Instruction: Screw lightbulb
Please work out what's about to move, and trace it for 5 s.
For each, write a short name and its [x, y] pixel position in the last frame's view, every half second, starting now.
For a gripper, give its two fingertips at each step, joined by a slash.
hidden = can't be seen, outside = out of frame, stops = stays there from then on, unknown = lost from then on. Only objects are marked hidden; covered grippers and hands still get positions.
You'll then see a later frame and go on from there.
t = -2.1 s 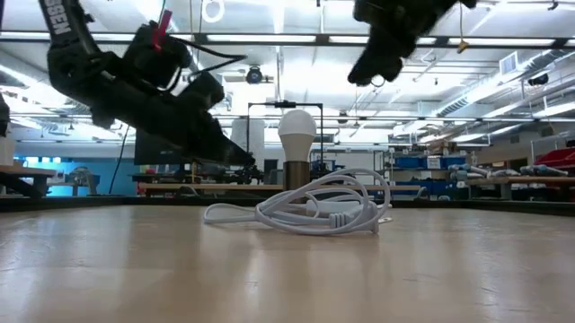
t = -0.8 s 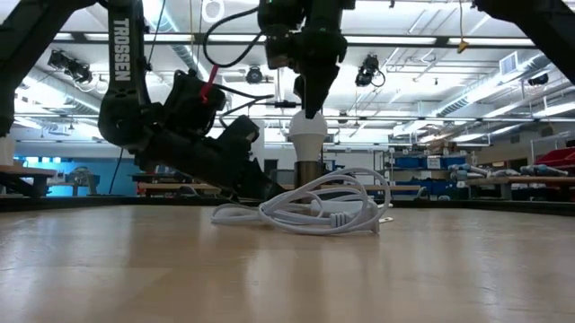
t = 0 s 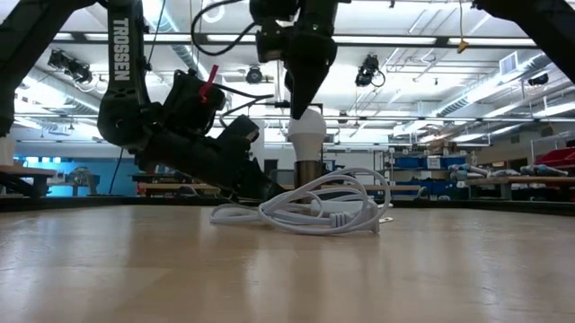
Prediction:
coiled white power cord: [315, 207] [315, 207] [315, 207] [323, 207] [326, 207] stops
robot's left gripper: [290, 200]/[290, 200] [291, 200]/[291, 200] [291, 200]/[291, 200] [291, 200]/[291, 200] [290, 200]/[290, 200] [290, 200]/[290, 200] [290, 200]/[290, 200] [290, 201]/[290, 201] [290, 200]/[290, 200] [293, 193]/[293, 193] [294, 180]/[294, 180]
robot's right gripper: [297, 119]/[293, 125] [305, 118]/[306, 128] [303, 121]/[305, 131] [317, 130]/[306, 134] [320, 121]/[305, 124] [292, 108]/[313, 119] [290, 129]/[317, 138] [302, 131]/[308, 137] [315, 128]/[299, 129] [305, 103]/[301, 110] [295, 114]/[313, 127]

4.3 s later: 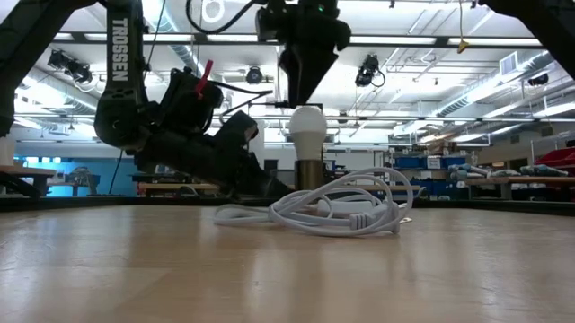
white light bulb: [308, 136] [309, 137] [310, 138] [309, 137] [308, 135] [310, 135] [314, 135] [317, 136] [320, 136] [325, 139] [325, 139]
brass lamp socket base: [309, 191] [309, 191] [310, 191] [310, 191] [309, 191] [311, 191] [315, 191] [317, 191] [319, 191] [326, 191] [326, 191]
coiled white power cord: [330, 207] [330, 207] [330, 207] [348, 208] [391, 209] [410, 209] [412, 209] [412, 209] [411, 209] [442, 210] [442, 210]
robot's left gripper: [292, 196]/[292, 196] [296, 185]/[296, 185] [279, 162]/[279, 162] [290, 171]/[290, 171] [290, 171]/[290, 171] [289, 177]/[289, 177] [299, 194]/[299, 194] [300, 193]/[300, 193] [300, 193]/[300, 193] [300, 194]/[300, 194] [301, 187]/[301, 187]
robot's right gripper: [302, 104]/[292, 108] [294, 101]/[311, 115] [294, 125]/[312, 135] [301, 127]/[309, 135] [308, 127]/[296, 130] [304, 120]/[294, 125] [300, 115]/[310, 125] [298, 118]/[314, 127] [301, 127]/[316, 135] [313, 128]/[301, 131] [299, 104]/[291, 110]

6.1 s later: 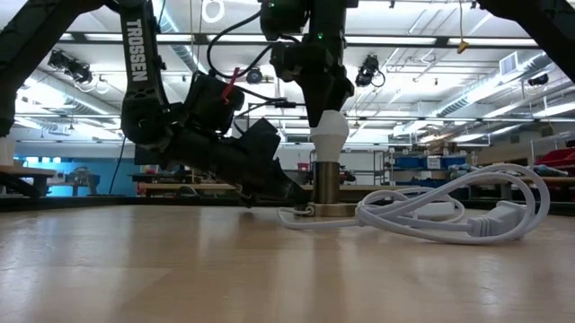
coiled white power cord: [442, 210] [442, 210] [442, 210] [442, 210] [442, 210] [443, 210] [444, 210] [445, 210] [451, 210] [461, 211] [473, 212]
robot's right gripper: [315, 129]/[326, 134] [321, 130]/[312, 133] [304, 99]/[309, 104] [316, 106]/[322, 110] [316, 124]/[322, 128] [313, 112]/[316, 118] [329, 113]/[330, 117] [324, 120]/[327, 125] [325, 137]/[327, 141] [335, 139]/[316, 137] [328, 123]/[317, 123]

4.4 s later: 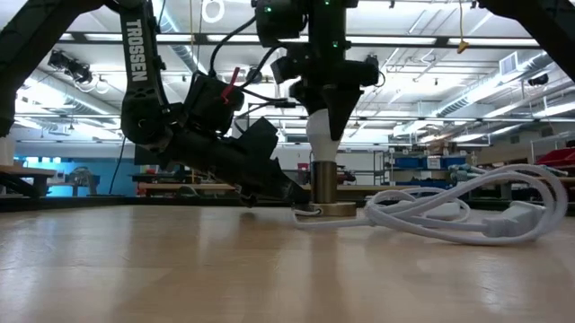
coiled white power cord: [457, 211] [473, 212] stops
robot's right gripper: [336, 140]/[320, 139] [334, 131]/[317, 129] [316, 112]/[335, 117] [310, 130]/[337, 134] [315, 135]/[330, 138] [333, 135]/[321, 137] [333, 124]/[322, 124] [346, 118]/[354, 124] [308, 70]/[329, 88] [309, 95]/[343, 108] [303, 110]/[339, 119]

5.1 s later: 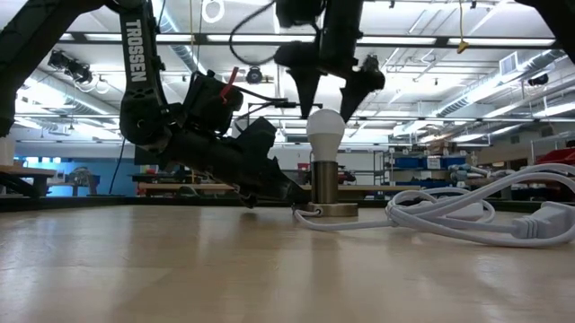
white light bulb: [325, 139] [328, 139] [329, 139] [329, 139] [328, 139] [327, 138] [334, 128] [358, 114] [383, 134] [389, 175] [385, 186]
coiled white power cord: [475, 212] [475, 212] [475, 212] [480, 212] [484, 213] [484, 213] [484, 213] [486, 213] [489, 214] stops
robot's left gripper: [307, 202]/[307, 202] [307, 202]/[307, 202] [307, 202]/[307, 202] [307, 202]/[307, 202] [307, 202]/[307, 202] [307, 203]/[307, 203] [307, 203]/[307, 203] [307, 203]/[307, 203] [301, 193]/[301, 193] [274, 168]/[274, 168] [260, 160]/[260, 160]
robot's right gripper: [304, 116]/[340, 125] [312, 132]/[340, 139] [328, 132]/[328, 137] [338, 135]/[321, 135] [325, 129]/[323, 135] [317, 131]/[330, 135] [330, 124]/[330, 126] [360, 90]/[358, 95] [381, 126]/[383, 133] [386, 164]/[388, 178] [377, 170]/[377, 181]

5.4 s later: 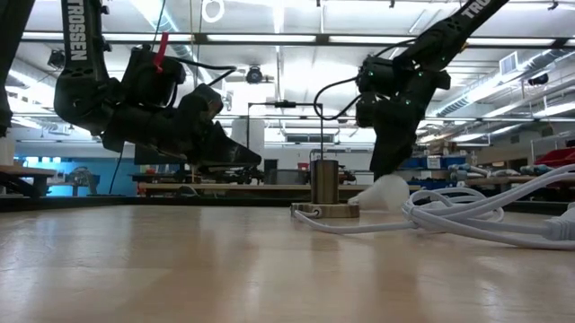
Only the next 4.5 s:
robot's left gripper: [260, 160]/[260, 160] [255, 150]/[255, 150] [241, 136]/[241, 136] [227, 124]/[227, 124] [207, 110]/[207, 110] [207, 108]/[207, 108] [204, 94]/[204, 93] [201, 88]/[201, 88] [205, 80]/[205, 80] [186, 81]/[186, 81]
robot's right gripper: [371, 171]/[375, 182] [382, 168]/[383, 178] [377, 146]/[377, 146] [395, 109]/[394, 109] [418, 83]/[418, 83] [428, 64]/[428, 64] [435, 53]/[435, 53] [435, 47]/[434, 47] [433, 46]/[432, 46] [438, 63]/[438, 63]

